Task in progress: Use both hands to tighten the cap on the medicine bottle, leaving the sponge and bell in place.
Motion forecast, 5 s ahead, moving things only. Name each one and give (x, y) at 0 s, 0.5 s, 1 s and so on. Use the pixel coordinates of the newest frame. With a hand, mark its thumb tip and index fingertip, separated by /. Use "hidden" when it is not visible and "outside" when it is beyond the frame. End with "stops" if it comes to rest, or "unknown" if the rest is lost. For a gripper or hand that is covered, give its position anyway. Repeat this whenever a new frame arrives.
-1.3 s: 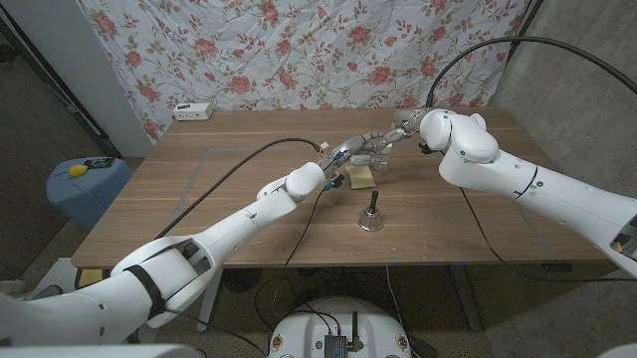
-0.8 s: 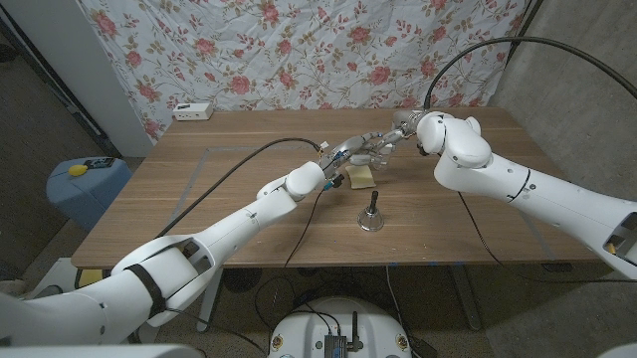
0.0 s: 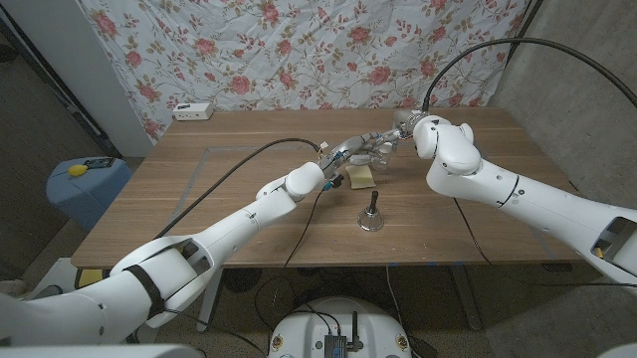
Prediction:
right robot hand: (371, 144)/(386, 150) (370, 143)/(384, 149) (371, 143)/(383, 148) (374, 146)/(386, 146) (377, 149)/(386, 142) (380, 151)/(386, 140) stops

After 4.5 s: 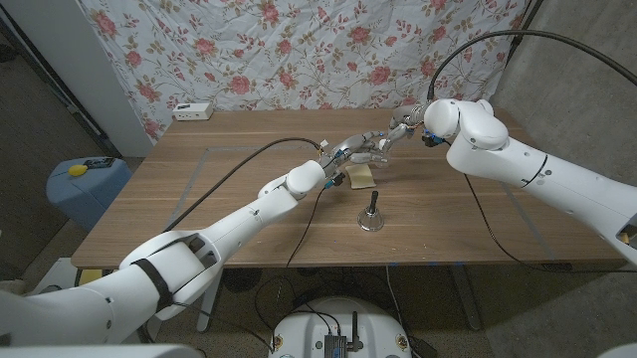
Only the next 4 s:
right robot hand: (383, 150)/(388, 137) (383, 150)/(388, 137) (382, 150)/(388, 138) (381, 149)/(388, 140) (377, 148)/(388, 142) (374, 147)/(388, 145) stops

